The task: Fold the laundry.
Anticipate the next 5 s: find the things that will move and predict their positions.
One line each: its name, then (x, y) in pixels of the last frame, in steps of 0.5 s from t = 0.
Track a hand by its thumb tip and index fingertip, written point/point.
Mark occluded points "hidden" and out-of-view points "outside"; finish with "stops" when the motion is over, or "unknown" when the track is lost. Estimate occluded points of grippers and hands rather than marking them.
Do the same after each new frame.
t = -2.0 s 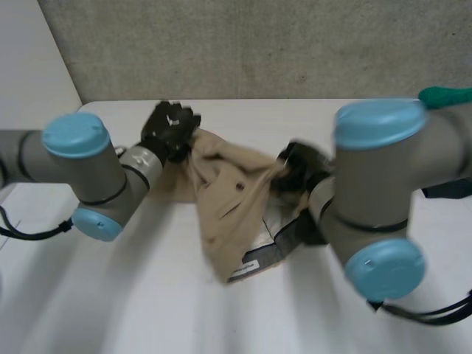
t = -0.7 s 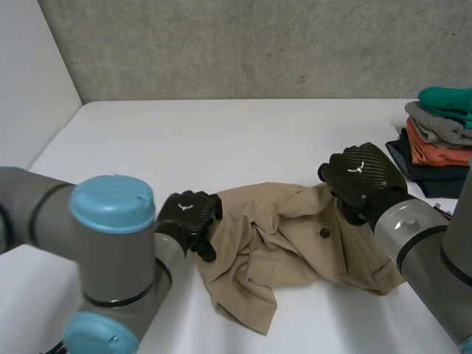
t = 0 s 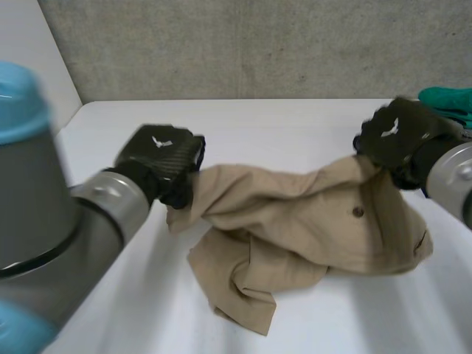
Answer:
tan shorts: (295, 230) (301, 65) (284, 117) (267, 170) (257, 201) (258, 204) (258, 212) (270, 128) (252, 116) (250, 181) (253, 244)
left black robot hand: (185, 198)/(198, 166) outside outside outside (166, 273)/(178, 240) (154, 255)/(166, 223) (125, 233)/(139, 198) (155, 76)/(160, 47) (166, 99)/(173, 66) (164, 203)/(182, 155) (162, 281)/(188, 222)
right black robot hand: (391, 176)/(359, 149) outside outside outside (346, 252)/(329, 220) (363, 240)/(343, 203) (405, 186)/(384, 162) (393, 75)/(383, 46) (355, 94)/(345, 65) (359, 192)/(343, 168) (370, 280)/(349, 258)

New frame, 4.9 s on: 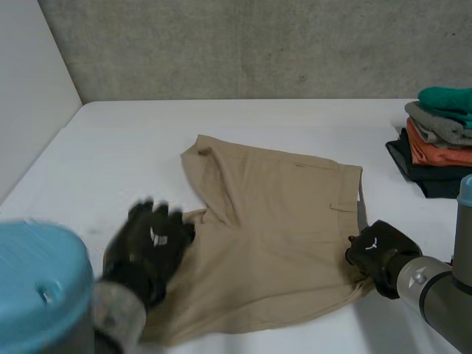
tan shorts: (253, 244) (253, 244) (253, 244) (252, 244) (248, 241) (248, 236) (250, 231) (261, 249) (270, 234) (274, 203) (279, 206)
left black robot hand: (162, 292)/(190, 229) (162, 238)/(182, 193) (168, 195)/(183, 163) (188, 194)/(207, 157) (170, 196)/(182, 164) (165, 269)/(179, 227) (166, 326)/(183, 282) (175, 330)/(194, 291) (197, 251)/(211, 218) (220, 143)/(230, 106) (209, 198)/(224, 133)
right black robot hand: (371, 280)/(350, 259) (368, 277)/(347, 252) (366, 275)/(345, 248) (366, 277)/(345, 250) (366, 278)/(345, 251) (366, 267)/(348, 237) (370, 257)/(354, 225) (386, 271)/(367, 243) (382, 235)/(366, 207) (375, 175)/(362, 126) (372, 221)/(362, 192)

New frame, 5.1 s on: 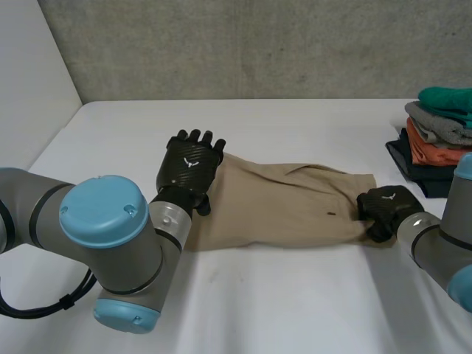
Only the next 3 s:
tan shorts: (280, 206) (284, 208) (269, 216) (268, 223) (268, 223) (294, 150) (320, 77)
left black robot hand: (206, 212)/(221, 142) (184, 204)/(199, 127) (199, 159)/(215, 81) (232, 236)/(240, 181) (241, 198)/(267, 119) (250, 190)/(281, 105) (260, 181)/(296, 90)
right black robot hand: (370, 233)/(361, 211) (294, 184)/(273, 158) (282, 185)/(254, 111) (306, 240)/(287, 186) (316, 226)/(284, 159) (332, 159)/(309, 103) (348, 92)/(334, 48)

